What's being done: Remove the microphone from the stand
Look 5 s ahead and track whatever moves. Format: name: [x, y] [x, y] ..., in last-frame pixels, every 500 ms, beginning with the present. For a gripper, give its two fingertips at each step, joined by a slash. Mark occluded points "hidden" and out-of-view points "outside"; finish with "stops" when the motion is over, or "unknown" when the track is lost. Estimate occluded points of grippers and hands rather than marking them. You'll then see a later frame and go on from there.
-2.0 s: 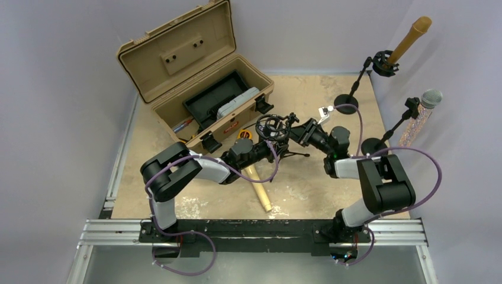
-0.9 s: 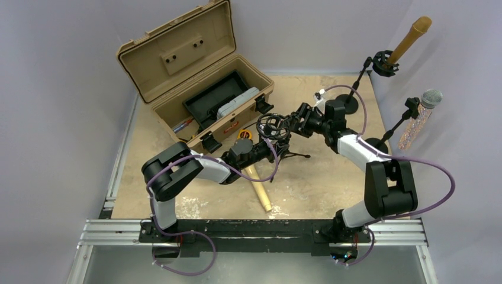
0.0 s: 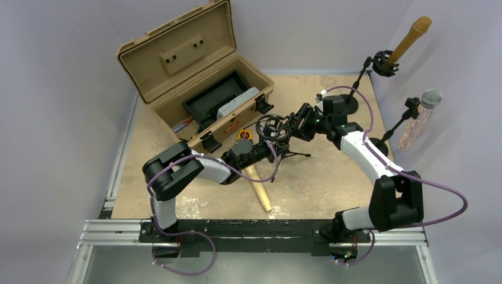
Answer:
robot's left gripper: [286, 141]/[288, 143] [286, 141]/[288, 144] [286, 141]/[288, 144] [285, 141]/[287, 143] [283, 140]/[285, 142] [283, 140]/[285, 142] [278, 142]/[284, 148] [272, 147]/[282, 156] [265, 150]/[276, 160] [252, 145]/[264, 155] [245, 144]/[258, 153]
robot's right gripper: [282, 127]/[288, 133] [284, 131]/[290, 137] [286, 134]/[289, 137] [285, 135]/[288, 138] [283, 135]/[285, 136] [281, 145]/[282, 145] [283, 137]/[287, 132] [289, 130]/[298, 128] [288, 129]/[296, 130] [292, 117]/[302, 117] [290, 118]/[303, 119]

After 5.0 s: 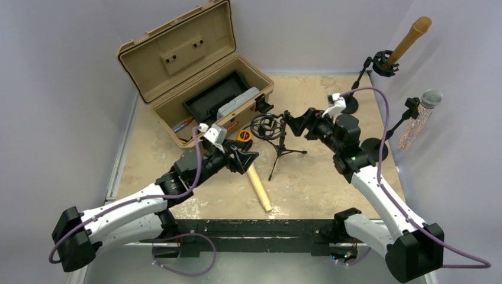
black tripod stand with shock mount: [275, 137] [276, 137] [276, 137] [276, 137] [284, 134] [292, 131] [283, 127] [282, 133] [278, 134] stops
robot's left gripper: [244, 143]/[257, 152] [220, 121]/[236, 135] [219, 125]/[236, 143] [217, 127]/[234, 145] [219, 127]/[235, 145] [220, 128]/[236, 145] [224, 131]/[240, 146] [234, 132]/[251, 145] [236, 129]/[252, 141] [226, 126]/[243, 139] [226, 128]/[243, 140]
robot's right gripper: [288, 120]/[301, 121] [287, 129]/[300, 130] [283, 123]/[290, 121] [283, 123]/[290, 120] [280, 121]/[283, 120] [298, 112]/[300, 112] [290, 107]/[291, 107] [282, 114]/[291, 110] [276, 125]/[294, 124] [278, 156]/[281, 157] [272, 163]/[273, 163]

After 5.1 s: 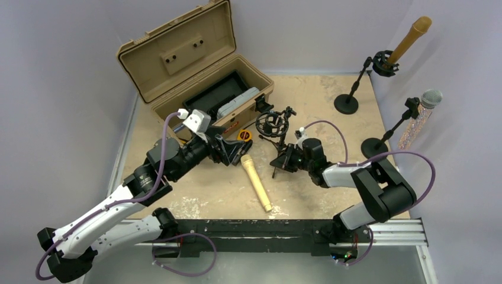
black tripod stand with shock mount: [278, 134] [288, 130] [309, 121] [317, 120] [317, 120] [315, 120] [304, 123] [287, 130] [288, 131] stops
robot's left gripper: [226, 128]/[243, 140] [227, 128]/[244, 140] [226, 128]/[243, 140] [226, 128]/[243, 140] [227, 130]/[244, 142] [228, 130]/[244, 142] [231, 132]/[247, 144] [238, 128]/[252, 133] [261, 133]/[269, 127] [277, 137]/[284, 129] [278, 128]/[284, 122]
robot's right gripper: [271, 162]/[271, 162] [278, 153]/[278, 153] [299, 146]/[300, 147] [311, 123]/[320, 134] [314, 113]/[325, 121] [316, 104]/[324, 108] [305, 104]/[306, 103] [281, 114]/[282, 113] [284, 116]/[284, 115] stops

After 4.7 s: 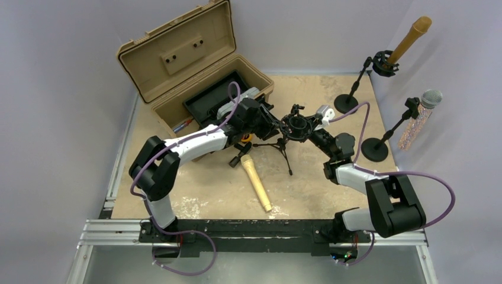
black tripod stand with shock mount: [289, 134] [289, 134] [288, 134] [282, 138] [282, 141] [281, 143] [286, 140] [291, 130] [291, 127] [292, 126] [277, 131]
robot's left gripper: [279, 131]/[284, 126] [281, 129]/[285, 124] [283, 130]/[286, 127] [274, 134]/[277, 132] [262, 143]/[279, 132] [270, 136]/[283, 126] [276, 123]/[283, 114] [265, 119]/[268, 117] [271, 121]/[274, 118] [277, 117]/[279, 116] [270, 122]/[274, 118]
robot's right gripper: [285, 118]/[286, 117] [285, 118]/[286, 117] [283, 118]/[284, 117] [277, 122]/[278, 121] [278, 123]/[279, 122] [274, 125]/[275, 124] [285, 120]/[286, 119] [282, 108]/[283, 107] [280, 108]/[281, 106] [281, 107]/[282, 105] [271, 110]/[272, 109]

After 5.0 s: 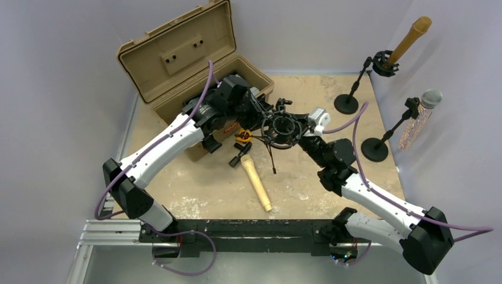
robot's left gripper: [269, 123]/[273, 120] [251, 131]/[269, 120] [256, 121]/[266, 113] [268, 133]/[272, 127] [269, 128]/[270, 127] [265, 133]/[268, 131] [249, 132]/[271, 121] [216, 99]/[237, 94] [207, 111]/[228, 111] [198, 114]/[221, 114] [197, 113]/[220, 113]
robot's right gripper: [269, 111]/[270, 110] [268, 114]/[270, 113] [269, 119]/[270, 118] [270, 119]/[271, 118] [270, 119]/[271, 118] [264, 119]/[266, 118] [272, 116]/[273, 115] [278, 117]/[279, 117] [294, 105]/[295, 105] [284, 113]/[294, 114] [271, 117]/[292, 119]

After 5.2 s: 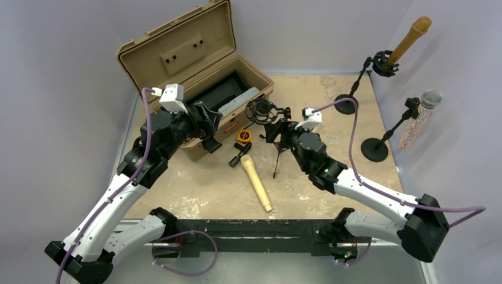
black tripod stand with shock mount: [271, 126] [272, 128] [272, 132] [272, 140] stops
robot's left gripper: [198, 114]/[220, 114] [198, 114]/[220, 114] [198, 114]/[221, 114] [199, 115]/[221, 115] [201, 115]/[224, 117] [216, 121]/[237, 129] [219, 123]/[239, 135] stops
robot's right gripper: [266, 124]/[286, 126] [285, 107]/[304, 113] [284, 105]/[303, 110] [282, 117]/[301, 123] [323, 61]/[345, 73] [363, 45]/[384, 63] [397, 41]/[414, 62] [397, 39]/[416, 58] [404, 40]/[418, 59] [407, 44]/[418, 67] [399, 44]/[409, 68]

